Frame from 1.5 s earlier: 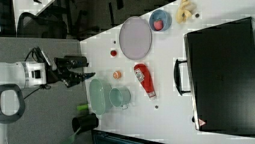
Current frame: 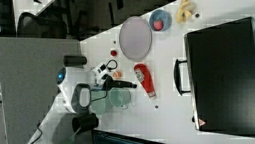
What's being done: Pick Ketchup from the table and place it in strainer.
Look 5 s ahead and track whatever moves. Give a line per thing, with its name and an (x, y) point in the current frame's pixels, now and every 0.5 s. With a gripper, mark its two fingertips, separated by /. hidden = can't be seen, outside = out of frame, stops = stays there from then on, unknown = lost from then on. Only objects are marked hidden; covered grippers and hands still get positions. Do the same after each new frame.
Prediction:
red ketchup bottle: (145, 80) (145, 79) (144, 79) (144, 78) (122, 76) (98, 75) (89, 86) (89, 95) (94, 96) (98, 97) (99, 97)
black robot gripper: (136, 86)/(131, 84) (141, 85)/(136, 83) (146, 84)/(141, 82) (151, 83)/(146, 81) (129, 82)/(124, 81) (105, 81)/(101, 80) (95, 91)/(91, 91) (92, 101)/(89, 100) (94, 102)/(92, 101) (98, 102)/(95, 100) (98, 104)/(93, 95)

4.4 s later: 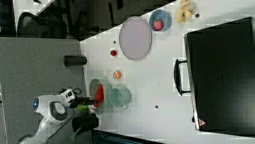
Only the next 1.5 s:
black robot gripper: (98, 102)/(95, 101) (98, 103)/(94, 96) (98, 105)/(92, 91) (98, 107)/(91, 87)

